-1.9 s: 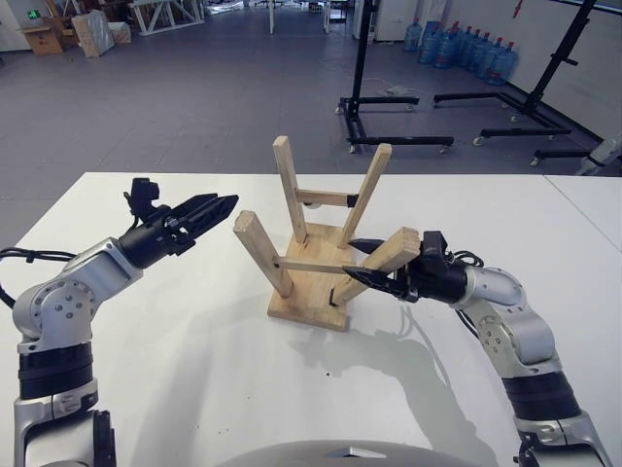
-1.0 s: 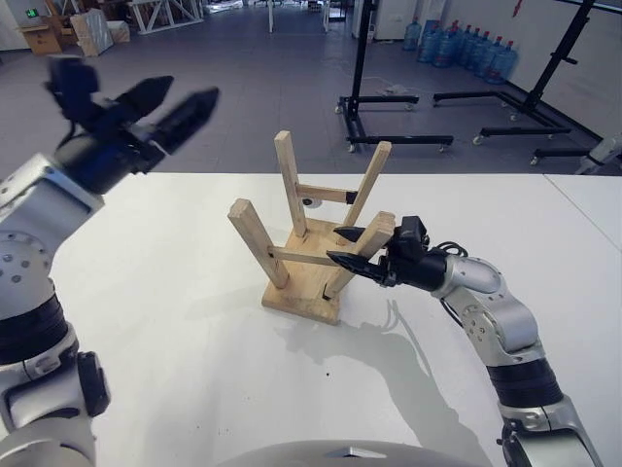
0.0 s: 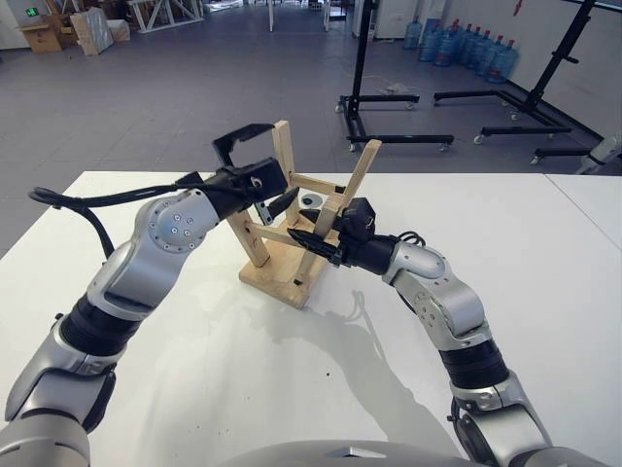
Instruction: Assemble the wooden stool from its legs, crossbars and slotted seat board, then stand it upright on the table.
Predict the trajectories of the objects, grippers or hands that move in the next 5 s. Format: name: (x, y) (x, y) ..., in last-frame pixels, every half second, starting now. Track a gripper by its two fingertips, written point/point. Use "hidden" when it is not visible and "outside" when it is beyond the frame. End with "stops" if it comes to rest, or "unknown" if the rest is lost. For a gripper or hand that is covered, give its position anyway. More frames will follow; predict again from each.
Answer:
wooden stool: (292, 225) (290, 225) (288, 226) (288, 227) (288, 228) (289, 230) (289, 230) (290, 230) (292, 231) (292, 231) (280, 244)
left gripper: (274, 125)/(299, 188) (270, 157)/(296, 210) (255, 165)/(283, 213) (218, 170)/(257, 207) (176, 175)/(229, 201) (133, 180)/(201, 194) (144, 187)/(210, 202) (154, 194)/(219, 210) (169, 205)/(231, 223) (139, 195)/(186, 217) (202, 200)/(244, 228)
right gripper: (299, 211)/(287, 230) (295, 215)/(283, 234) (293, 218)/(280, 236) (293, 220)/(282, 239) (294, 222)/(284, 243) (295, 225)/(286, 246) (295, 229)/(285, 250) (295, 234)/(283, 254) (296, 245)/(279, 279) (390, 224)/(369, 254) (297, 237)/(277, 271)

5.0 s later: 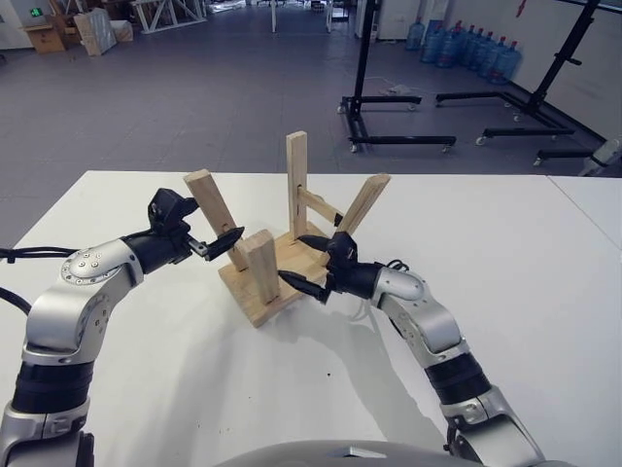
wooden stool: (280, 244) (284, 260) (283, 257) (282, 255) (284, 255) (284, 255) (284, 255) (294, 270) (305, 271) stops
left gripper: (202, 200)/(244, 228) (211, 201)/(254, 227) (210, 176)/(249, 199) (184, 134)/(213, 163) (176, 251)/(190, 288) (231, 234)/(245, 276) (234, 245)/(242, 270) (242, 223)/(246, 234) (256, 205)/(262, 198) (252, 206)/(262, 186) (137, 209)/(149, 193)
right gripper: (297, 237)/(277, 271) (273, 234)/(250, 279) (319, 187)/(295, 233) (454, 120)/(432, 130) (421, 233)/(420, 262) (352, 234)/(353, 276) (347, 244)/(345, 266) (356, 225)/(352, 233) (351, 204)/(344, 198) (353, 192)/(354, 170) (471, 175)/(461, 150)

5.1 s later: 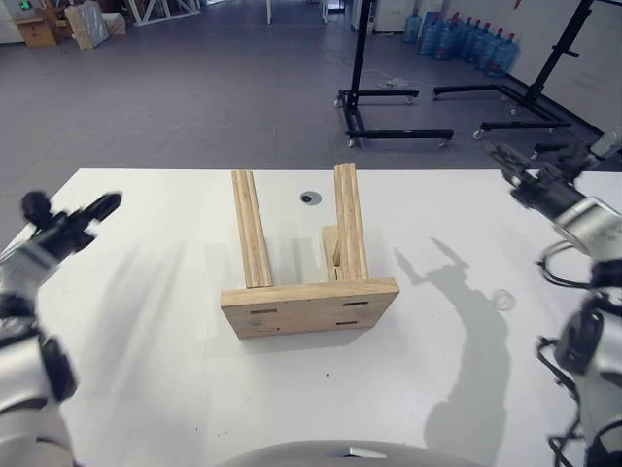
wooden stool: (307, 273) (291, 272) (285, 270) (292, 265) (284, 262) (280, 261) (294, 266) (296, 262) (309, 260) (309, 272) (306, 272)
left gripper: (109, 209)/(121, 196) (202, 268)/(216, 288) (254, 296)/(270, 333) (257, 290)/(274, 324) (251, 285)/(267, 318) (247, 281)/(264, 312) (259, 286)/(278, 318) (248, 283)/(267, 318) (227, 284)/(248, 325) (234, 283)/(250, 322) (251, 294)/(262, 326)
right gripper: (501, 171)/(487, 147) (409, 259)/(402, 282) (351, 301)/(346, 343) (333, 293)/(326, 322) (338, 293)/(332, 313) (339, 293)/(332, 312) (329, 290)/(323, 306) (327, 288)/(321, 301) (339, 288)/(334, 302) (346, 303)/(341, 320) (347, 306)/(344, 328)

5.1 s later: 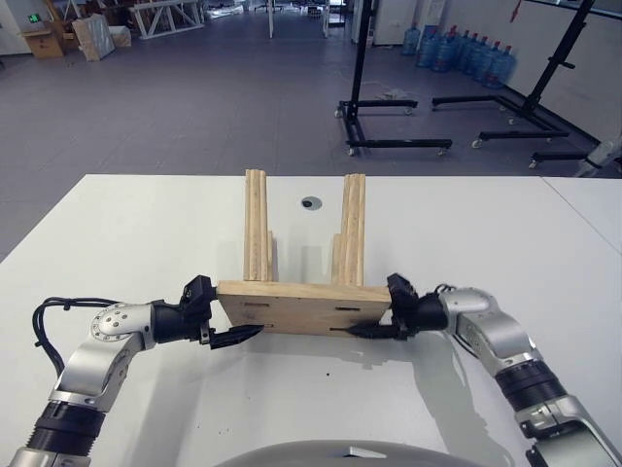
wooden stool: (305, 272) (305, 275) (303, 243) (302, 211) (298, 185) (289, 182) (289, 181) (292, 180) (283, 181) (273, 182) (271, 182)
left gripper: (255, 297)/(264, 327) (261, 307)/(265, 320) (258, 258)/(262, 263) (254, 209)/(258, 205) (248, 168)/(252, 157) (234, 158)/(238, 143) (234, 158)/(239, 133) (237, 161)/(245, 124) (225, 162)/(232, 119) (209, 160)/(215, 116) (165, 179)/(193, 151)
right gripper: (347, 306)/(345, 330) (347, 310)/(343, 331) (349, 268)/(345, 277) (351, 225)/(347, 223) (350, 188)/(347, 177) (339, 172)/(336, 159) (336, 172)/(333, 149) (335, 176)/(332, 141) (343, 178)/(340, 137) (354, 180)/(353, 139) (392, 186)/(367, 162)

